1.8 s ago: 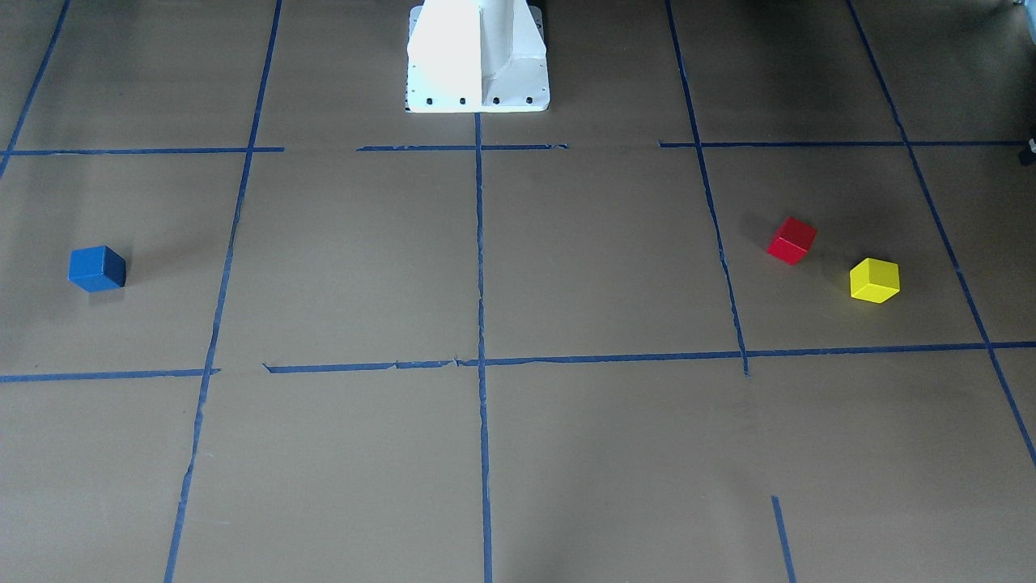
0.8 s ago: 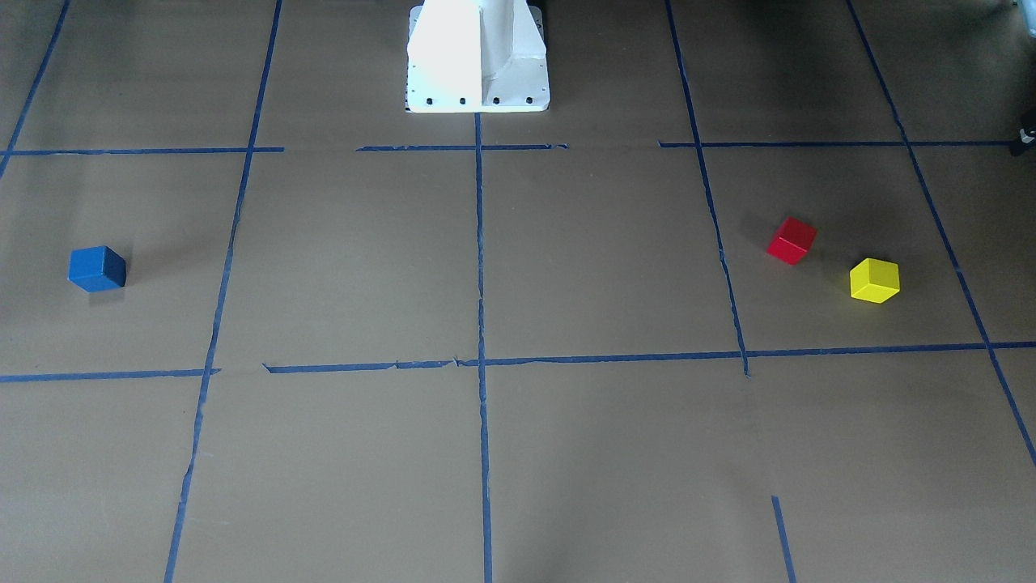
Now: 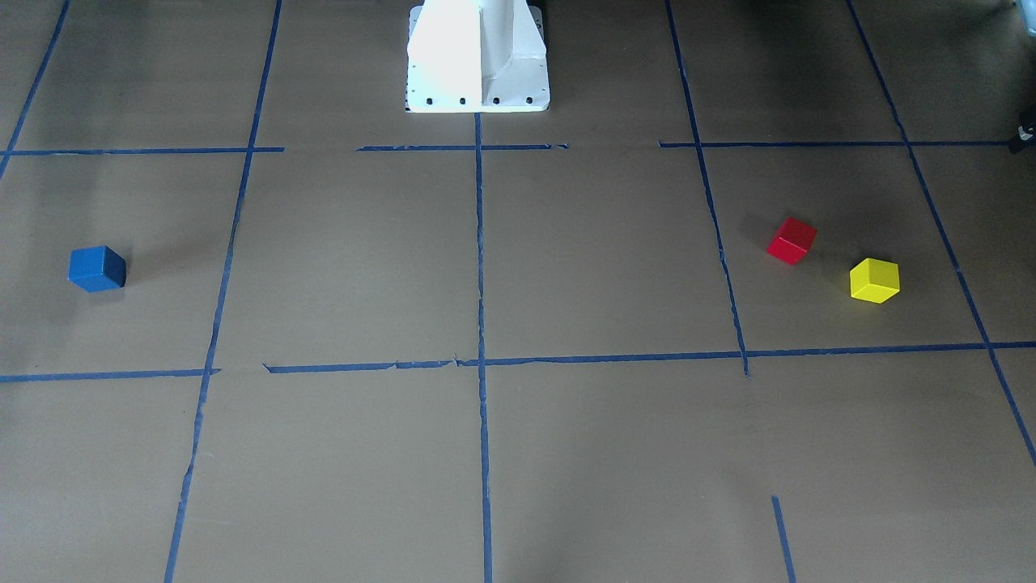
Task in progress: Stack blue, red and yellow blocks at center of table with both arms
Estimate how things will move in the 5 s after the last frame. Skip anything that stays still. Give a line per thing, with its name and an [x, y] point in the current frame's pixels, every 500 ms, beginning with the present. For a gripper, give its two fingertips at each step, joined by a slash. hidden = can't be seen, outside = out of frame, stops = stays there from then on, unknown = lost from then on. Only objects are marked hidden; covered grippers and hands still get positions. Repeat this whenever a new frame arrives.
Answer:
blue block: [97, 269] [97, 269] [97, 269] [97, 269] [97, 269] [214, 265] [338, 262] [479, 261] stops
robot's right gripper: outside [65, 233]/[2, 241] [107, 252]/[47, 262] [119, 258]/[59, 268] [120, 261]/[78, 268] [167, 262]/[132, 271] [366, 250]/[332, 256] [492, 256]/[459, 256] [508, 261]/[476, 260] [500, 262]/[469, 259] [501, 262]/[466, 260]

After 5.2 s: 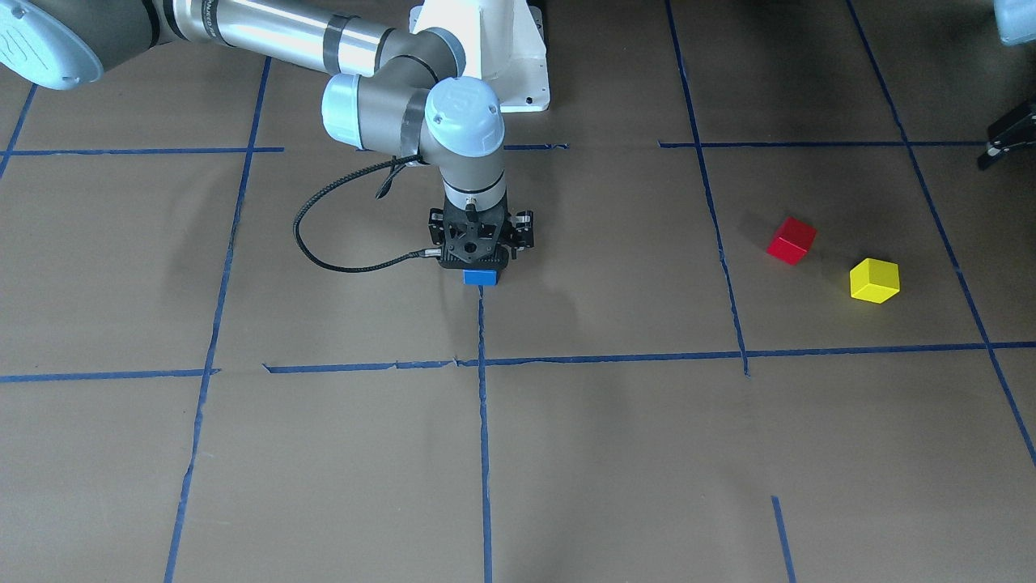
red block: [792, 241] [792, 241] [792, 241] [792, 241] [792, 241] [752, 255] [673, 255] [576, 248] [529, 245] [482, 243] [481, 245]
robot's left gripper: outside/[983, 164] [931, 211]/[875, 194] [859, 242]/[806, 221] [828, 245]/[778, 223] [813, 245]/[767, 225] [771, 258]/[742, 244] [676, 269]/[644, 257] [560, 238]/[526, 233] [513, 230]/[478, 228] [497, 243]/[463, 243] [498, 249]/[464, 250]
robot's right gripper: [509, 257]/[462, 255] [460, 223]/[400, 227] [402, 212]/[342, 219] [400, 213]/[339, 220] [402, 212]/[342, 219] [400, 212]/[340, 219] [356, 215]/[295, 219] [259, 214]/[196, 219] [242, 215]/[178, 221] stops

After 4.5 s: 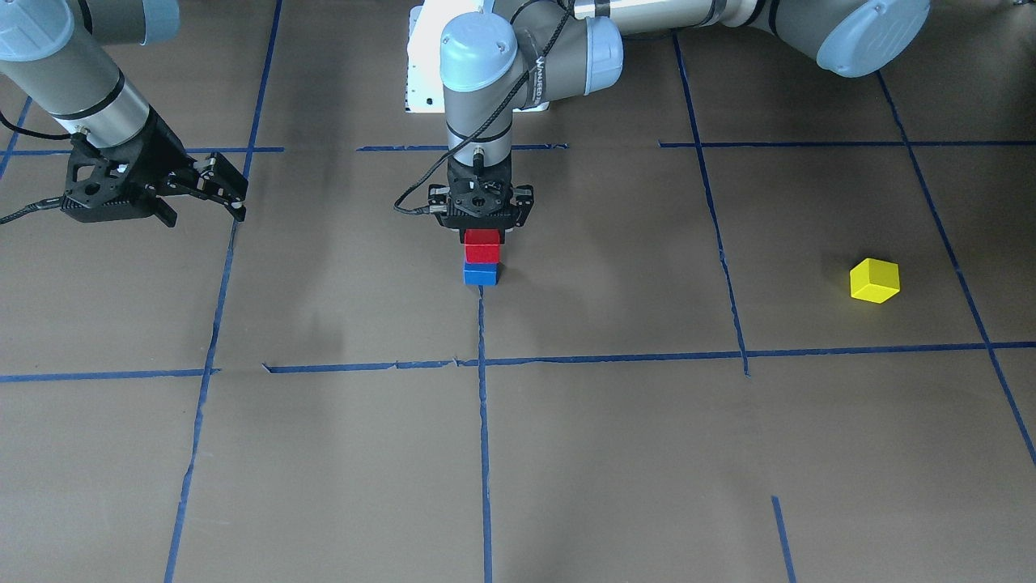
robot's left gripper: [497, 243]/[463, 243] [498, 249]/[464, 250] [496, 250]/[462, 250] [495, 250]/[461, 250] [498, 254]/[460, 254] [500, 248]/[439, 247] [551, 242]/[486, 237] [718, 249]/[653, 236] [882, 259]/[818, 243] [931, 273]/[875, 262] [931, 276]/[878, 268]

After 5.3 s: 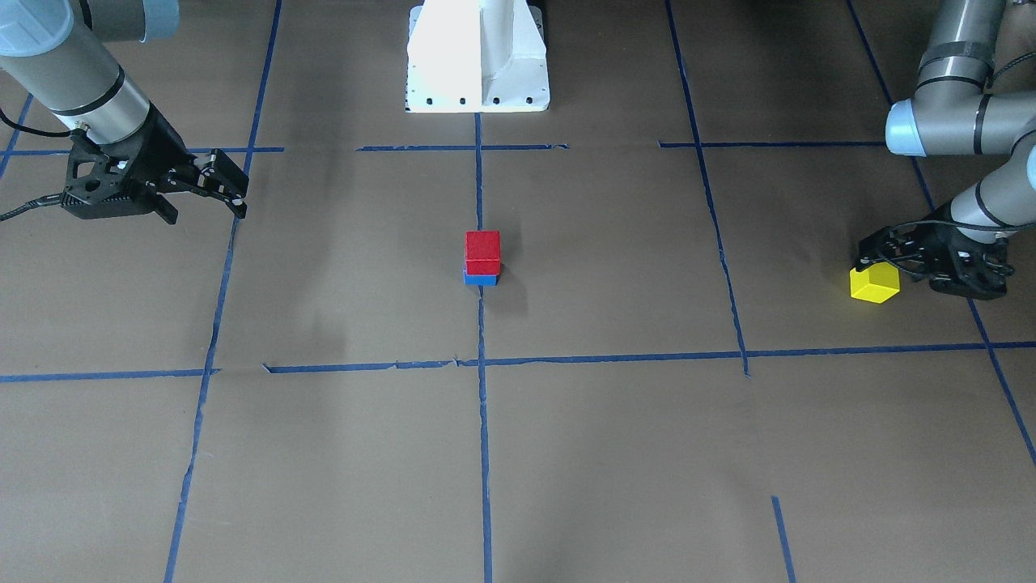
yellow block: [874, 280] [851, 290] [828, 300] [746, 289] [544, 236] [505, 229] [480, 225] stops
robot's left gripper: [910, 276]/[859, 267] [892, 281]/[844, 272] [878, 293]/[845, 287] [742, 300]/[706, 297] [565, 243]/[528, 243] [502, 218]/[466, 219] [495, 232]/[458, 234] [497, 239]/[461, 241] [506, 236]/[450, 240] [514, 229]/[450, 231] [618, 206]/[554, 201]
robot's right gripper: [242, 214]/[178, 219] [242, 213]/[178, 218] [243, 207]/[179, 213] [234, 206]/[170, 212] [171, 219]/[103, 224] [154, 223]/[84, 228] [153, 225]/[83, 230] [153, 225]/[83, 230] [153, 225]/[84, 229] [153, 224]/[84, 228] [144, 223]/[75, 227]

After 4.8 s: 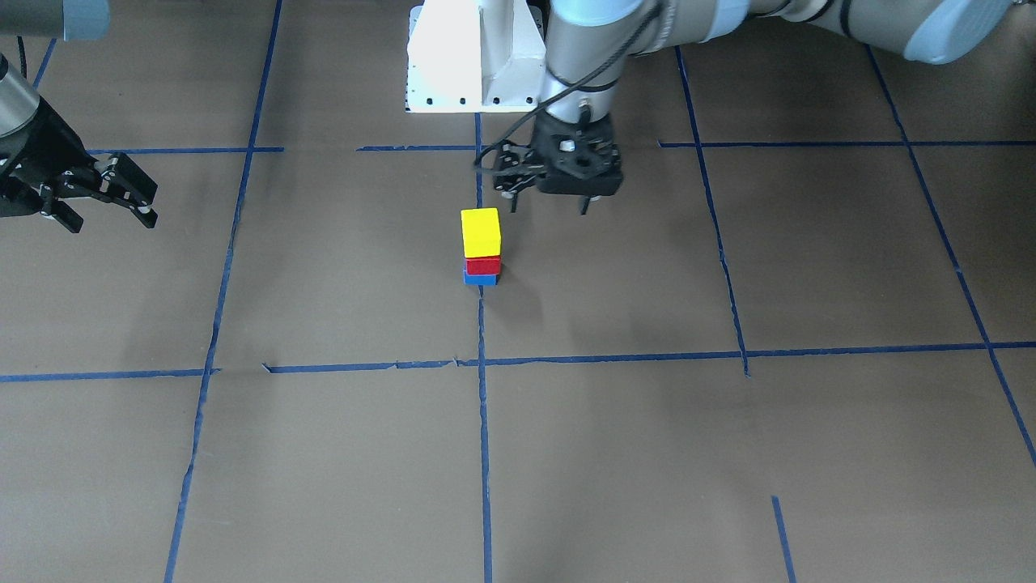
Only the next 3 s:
robot's left gripper: [575, 215]/[510, 214] [714, 199]/[651, 189] [883, 194]/[821, 179] [1031, 191]/[972, 179] outside/[1026, 176] outside/[1023, 170] outside/[1023, 171]
robot's right gripper: [151, 223]/[81, 228] [87, 215]/[16, 222] outside outside stops

